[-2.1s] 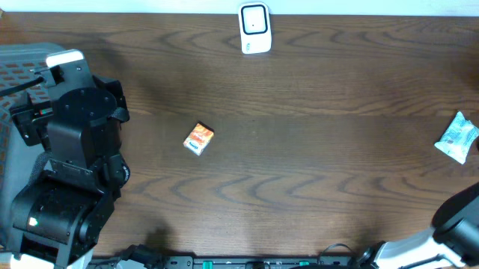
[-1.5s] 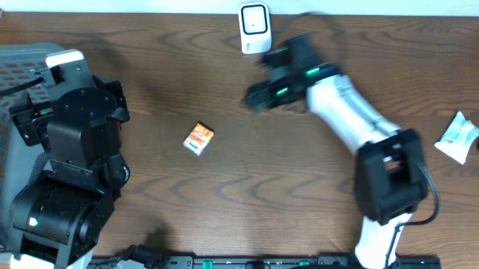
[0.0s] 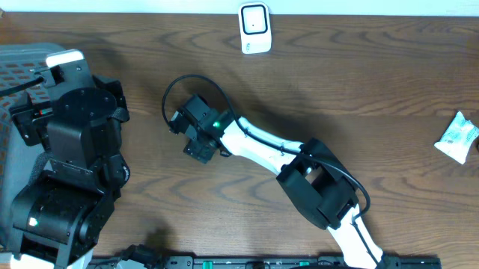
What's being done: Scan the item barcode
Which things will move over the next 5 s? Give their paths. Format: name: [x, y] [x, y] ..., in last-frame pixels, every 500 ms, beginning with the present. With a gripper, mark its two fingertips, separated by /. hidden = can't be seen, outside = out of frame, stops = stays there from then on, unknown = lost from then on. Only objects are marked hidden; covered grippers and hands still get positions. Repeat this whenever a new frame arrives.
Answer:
small orange tissue pack: hidden hidden [256, 116] [263, 82] [269, 50] hidden [251, 9] hidden [356, 68] [387, 83] [418, 98]
robot's right gripper: [192, 152]/[204, 131] [222, 132]/[239, 122] [254, 135]/[271, 131] [258, 120]/[275, 118] [257, 35]/[272, 33] outside [246, 4]/outside [278, 35]/[290, 32] [367, 67]/[381, 66] [449, 87]/[462, 91] [443, 96]/[472, 111]

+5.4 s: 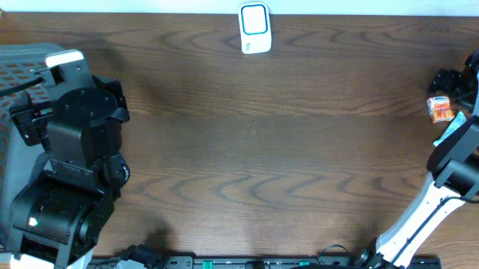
robot's right gripper: [435, 89]/[468, 105] [439, 33]/outside [463, 79]/outside [471, 155]/outside [471, 259]/outside [450, 202]/outside [387, 147]/[440, 145] [358, 144]/[401, 145] [350, 151]/[388, 153] stops

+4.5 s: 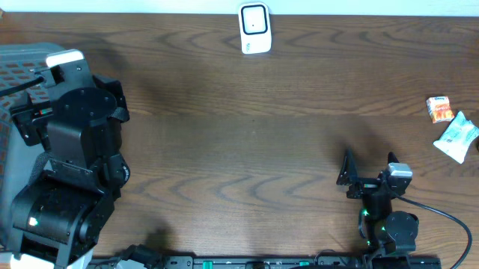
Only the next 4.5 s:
robot's left gripper: [30, 93]/[92, 78] [31, 95]/[93, 80] [65, 128]/[121, 118] [98, 156]/[138, 144] [107, 156]/[144, 145] [103, 161]/[139, 147] stops

